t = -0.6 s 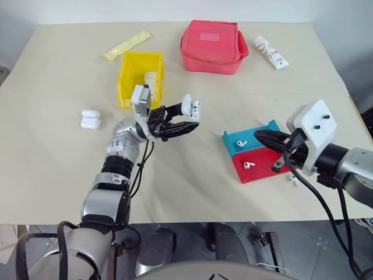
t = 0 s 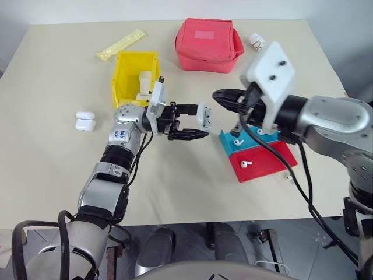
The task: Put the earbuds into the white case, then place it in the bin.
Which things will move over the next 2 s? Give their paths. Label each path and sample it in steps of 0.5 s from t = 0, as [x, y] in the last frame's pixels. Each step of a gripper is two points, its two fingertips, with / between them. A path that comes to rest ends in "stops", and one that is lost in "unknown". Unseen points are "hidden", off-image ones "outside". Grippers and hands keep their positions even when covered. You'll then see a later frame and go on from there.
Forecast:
white earbud charging case: [205, 117] [206, 125] [203, 121] [177, 100] [144, 75]
left gripper: [207, 108]/[209, 134] [208, 115]/[210, 141] [205, 111]/[206, 135] [175, 92]/[183, 111] [139, 69]/[154, 82]
right gripper: [213, 94]/[213, 96] [195, 106]/[196, 108] [223, 111]/[223, 114] [242, 111]/[237, 123] [256, 116]/[244, 141]

